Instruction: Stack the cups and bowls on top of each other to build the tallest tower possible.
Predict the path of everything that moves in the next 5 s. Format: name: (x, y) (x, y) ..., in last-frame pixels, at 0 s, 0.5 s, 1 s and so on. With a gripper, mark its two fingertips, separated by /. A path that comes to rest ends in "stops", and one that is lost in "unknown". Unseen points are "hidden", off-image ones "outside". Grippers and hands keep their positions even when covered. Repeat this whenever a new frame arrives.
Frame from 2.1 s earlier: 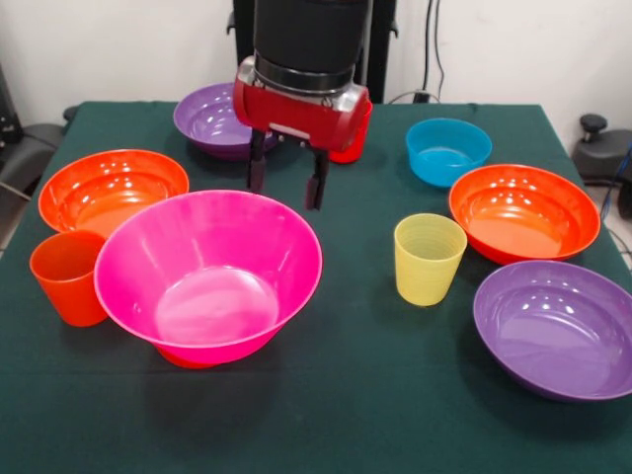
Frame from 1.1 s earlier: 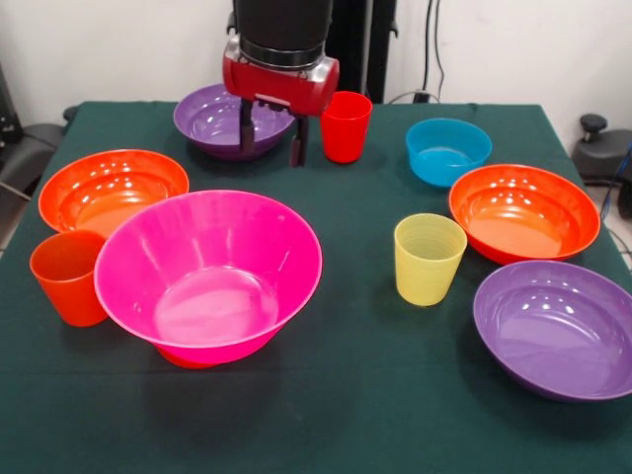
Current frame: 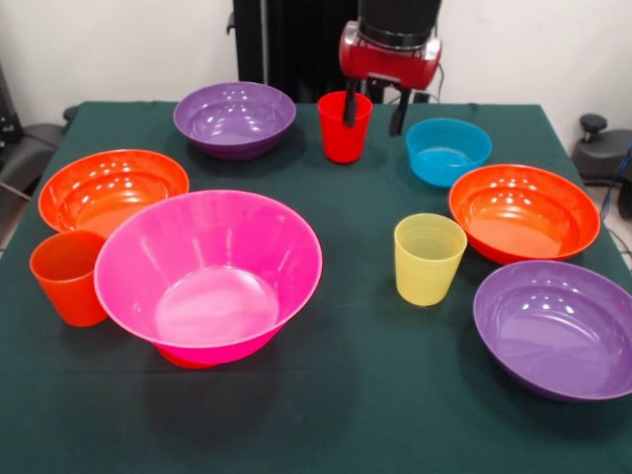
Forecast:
gripper: (390, 136)/(356, 129) (384, 108)/(351, 98) (377, 83)/(343, 73) (381, 84)/(349, 75) (385, 103)/(352, 95) (400, 119)/(368, 112) (392, 120)/(361, 112) (373, 122)/(344, 112) (367, 129)/(338, 120) (374, 126)/(346, 118) (379, 125)/(351, 116)

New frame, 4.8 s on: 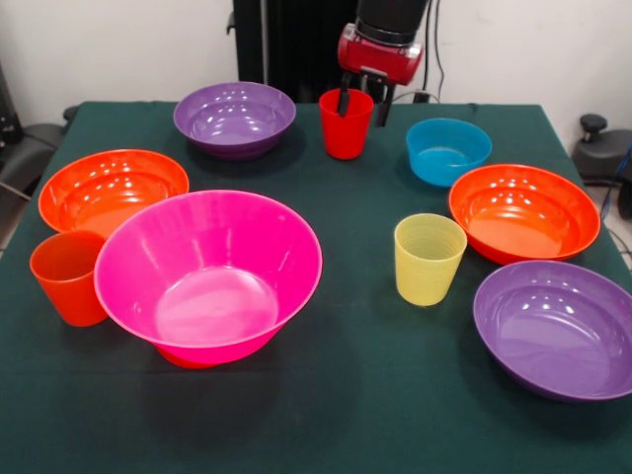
red plastic cup: (346, 123) (347, 120) (347, 120) (347, 120) (347, 120) (347, 120) (347, 120) (347, 120) (349, 118) (355, 110) (368, 64)
gripper: (377, 125)/(349, 117) (382, 124)/(353, 116) (395, 121)/(367, 113) (388, 118)/(360, 109) (380, 114)/(352, 104) (377, 117)/(349, 108) (385, 119)/(358, 110) (393, 122)/(366, 114) (390, 123)/(364, 115) (376, 118)/(376, 118) (395, 72)/(395, 72)

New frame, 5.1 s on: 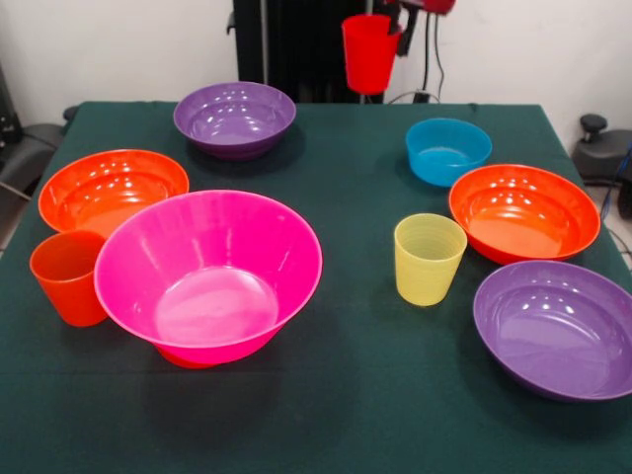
red plastic cup: (370, 53) (344, 14) (300, 19) (300, 46) (282, 138) (256, 192) (238, 199) (206, 199) (184, 207) (198, 218) (208, 222)
large pink bowl: (208, 276) (208, 276) (208, 276) (208, 276) (208, 276) (208, 276) (208, 276) (208, 276) (200, 273) (188, 270) (189, 272)
gripper: (397, 57)/(397, 57) (386, 10)/(386, 10) (334, 10)/(334, 10) (341, 34)/(341, 34) (322, 129)/(322, 129) (290, 203)/(290, 203) (274, 203)/(274, 203) (240, 202)/(240, 202) (209, 212)/(209, 212) (228, 220)/(228, 220) (238, 224)/(238, 224)

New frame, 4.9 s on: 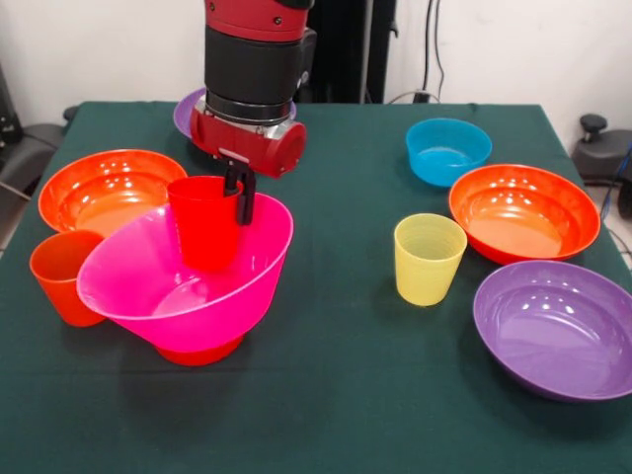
red plastic cup: (206, 222) (214, 221) (238, 207) (242, 202) (231, 199) (192, 208) (186, 220) (210, 236) (206, 243) (193, 248) (207, 260)
large pink bowl: (189, 272) (190, 273) (202, 251) (209, 246) stops
gripper: (238, 224)/(238, 224) (246, 223)/(246, 223) (268, 211)/(268, 211) (275, 206)/(275, 206) (261, 206)/(261, 206) (226, 213)/(226, 213) (219, 226)/(219, 226) (244, 240)/(244, 240) (253, 249)/(253, 249) (228, 250)/(228, 250) (236, 260)/(236, 260)

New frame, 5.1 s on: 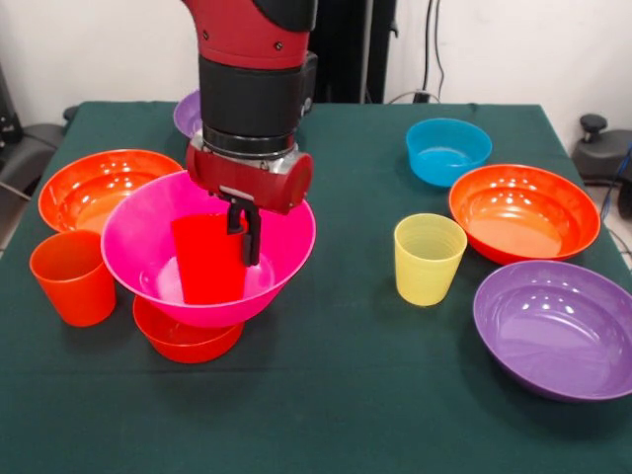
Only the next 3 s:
red plastic cup: (211, 263) (215, 281) (203, 299) (203, 299) (197, 283) (162, 265) (146, 255)
large pink bowl: (208, 246) (208, 258) (211, 275) (211, 275) (211, 275) (206, 274) (201, 273)
gripper: (243, 265)/(243, 265) (248, 286)/(248, 286) (236, 304)/(236, 304) (237, 304)/(237, 304) (231, 285)/(231, 285) (193, 265)/(193, 265) (175, 257)/(175, 257)

